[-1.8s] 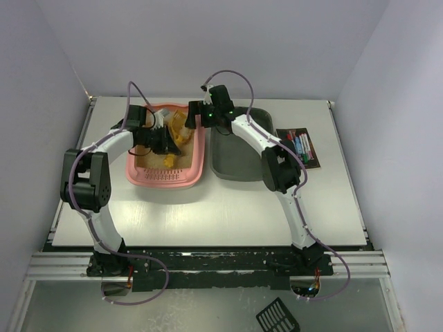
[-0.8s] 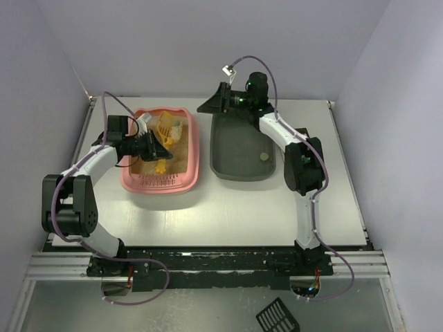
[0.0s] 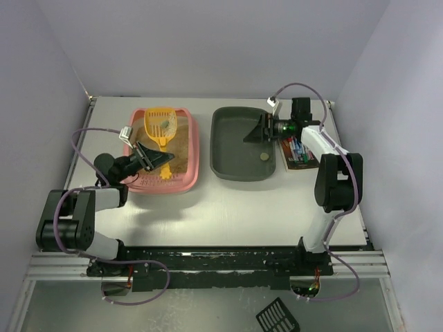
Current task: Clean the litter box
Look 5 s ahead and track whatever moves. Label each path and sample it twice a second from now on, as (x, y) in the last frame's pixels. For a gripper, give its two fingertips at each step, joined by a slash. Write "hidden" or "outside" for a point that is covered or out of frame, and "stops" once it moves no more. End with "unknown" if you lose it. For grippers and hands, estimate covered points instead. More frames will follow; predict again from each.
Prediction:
yellow litter scoop: (161, 132) (160, 127) (160, 122) (164, 121) (166, 126) (167, 135) (168, 131) (163, 135) (162, 134) (163, 130) (162, 128)
grey-green litter clump: (165, 124) (161, 123) (159, 121) (163, 123) (169, 127) (175, 133) (168, 129) (167, 131) (172, 126) (173, 122) (171, 121)
left gripper: (174, 156)/(170, 154) (173, 148)/(169, 145) (173, 141)/(169, 138) (175, 143)/(171, 141) (176, 149)/(172, 146) (177, 157)/(173, 154) (177, 149)/(173, 146) (173, 155)/(168, 152) (172, 155)/(168, 152) (172, 151)/(168, 148) (172, 147)/(168, 145)
right gripper: (243, 140)/(248, 141) (254, 155)/(263, 157) (263, 167)/(275, 171) stops

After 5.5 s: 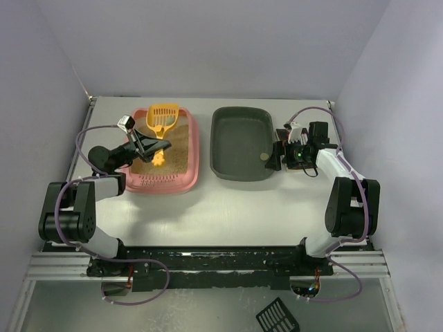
yellow litter scoop: (161, 125) (159, 130) (172, 130) (198, 127) (196, 122) (187, 116) (175, 109) (157, 125) (158, 143) (155, 139) (165, 137)
grey-green litter clump: (170, 120) (168, 124) (181, 125) (206, 126) (226, 134) (243, 144) (257, 152) stops
left gripper: (171, 145)/(167, 142) (169, 151)/(164, 148) (179, 153)/(175, 149) (202, 150)/(199, 147) (201, 143)/(197, 140) (192, 136)/(189, 133) (182, 130)/(178, 128) (166, 149)/(162, 146) (167, 161)/(162, 160) (166, 152)/(161, 153) (178, 147)/(173, 149)
right gripper: (265, 167)/(276, 170) (265, 167)/(276, 170) (267, 165)/(278, 169) (277, 159)/(287, 163) (281, 162)/(292, 166) (284, 166)/(296, 170) (285, 164)/(297, 169) (253, 132)/(263, 136) (209, 120)/(218, 123) (195, 116)/(202, 121) (199, 115)/(205, 121)

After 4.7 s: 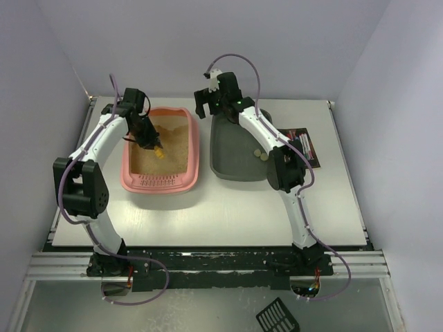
yellow litter scoop: (149, 136) (175, 138) (164, 140) (163, 145) (168, 146) (165, 146) (163, 143) (162, 140) (160, 139) (157, 137) (156, 135)
left gripper: (161, 146)/(156, 148) (189, 147)/(185, 149) (184, 146)/(178, 152) (182, 144)/(179, 151) (187, 142)/(184, 151) (183, 141)/(183, 149) (182, 137)/(182, 146) (179, 133)/(181, 142) (176, 131)/(179, 139) (174, 130)/(177, 137) (175, 127)/(177, 135)
right gripper: (197, 113)/(203, 118) (201, 116)/(207, 122) (204, 114)/(210, 120) (204, 113)/(210, 119) (199, 110)/(206, 115) (189, 129)/(198, 124) (186, 132)/(197, 128) stops

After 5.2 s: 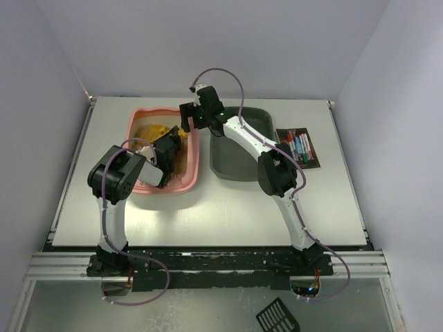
yellow litter scoop: (156, 134) (155, 133) (155, 133) (156, 133) (160, 132) (163, 132) (166, 133) (169, 135) (171, 137) (174, 141) (174, 144)
pink litter box: (161, 151) (159, 151) (158, 151) (159, 151) (162, 150) (166, 150) (168, 151) (171, 152) (173, 152) stops
left gripper: (176, 126)/(178, 134) (175, 126)/(177, 134) (175, 127)/(177, 135) (177, 128)/(179, 136) (180, 129)/(182, 136) (183, 130)/(185, 137) (186, 132)/(187, 138) (189, 134)/(189, 141) (190, 135)/(191, 141) (193, 136)/(193, 142) (193, 138)/(194, 145)
right gripper: (185, 131)/(196, 129) (183, 132)/(195, 129) (183, 132)/(194, 130) (184, 134)/(195, 131) (187, 136)/(198, 132) (191, 138)/(201, 133) (193, 139)/(204, 133) (195, 139)/(206, 133) (198, 137)/(208, 132) (199, 137)/(210, 133) (198, 138)/(211, 134)

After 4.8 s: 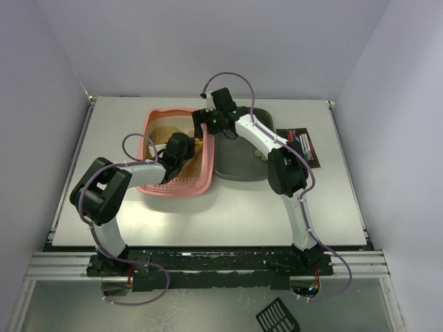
yellow litter scoop: (174, 144) (174, 145) (175, 144) (177, 140) (182, 122) (182, 129) (185, 137) (179, 139) (175, 138) (171, 137) (168, 136)
left gripper: (193, 138)/(194, 145) (193, 139)/(194, 146) (195, 137)/(195, 145) (196, 132)/(197, 140) (197, 114)/(198, 123) (201, 123)/(204, 132) (205, 131)/(208, 139) (200, 129)/(203, 138) (195, 128)/(198, 137) (190, 126)/(194, 135) (187, 125)/(191, 133)
right gripper: (199, 138)/(210, 133) (198, 139)/(213, 136) (199, 138)/(216, 135) (200, 137)/(218, 135) (204, 135)/(219, 134) (204, 134)/(219, 134) (201, 134)/(216, 134) (193, 134)/(207, 134) (191, 132)/(205, 132) (194, 130)/(207, 133) (195, 128)/(208, 132)

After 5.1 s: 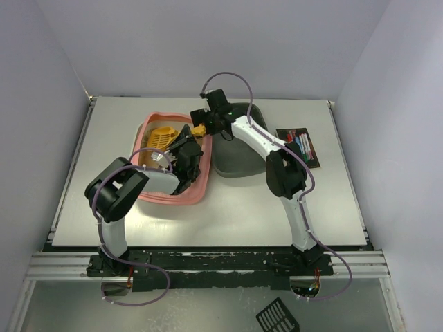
yellow litter scoop: (168, 136) (165, 133) (171, 128) (169, 130) (166, 128) (166, 127) (165, 126) (164, 127) (163, 130) (163, 133) (163, 137)
left gripper: (187, 124)/(191, 133) (183, 121)/(188, 129) (189, 118)/(192, 127) (191, 126)/(189, 135) (186, 133)/(182, 140) (177, 139)/(173, 142) (169, 145)/(164, 145) (166, 149)/(161, 147) (165, 150)/(159, 149) (164, 153)/(159, 152) (165, 156)/(159, 155)
right gripper: (195, 128)/(208, 132) (194, 122)/(207, 125) (194, 119)/(207, 122) (208, 114)/(223, 112) (211, 118)/(225, 114) (205, 124)/(217, 120) (199, 131)/(208, 126) (198, 129)/(205, 126) (197, 126)/(204, 124) stops

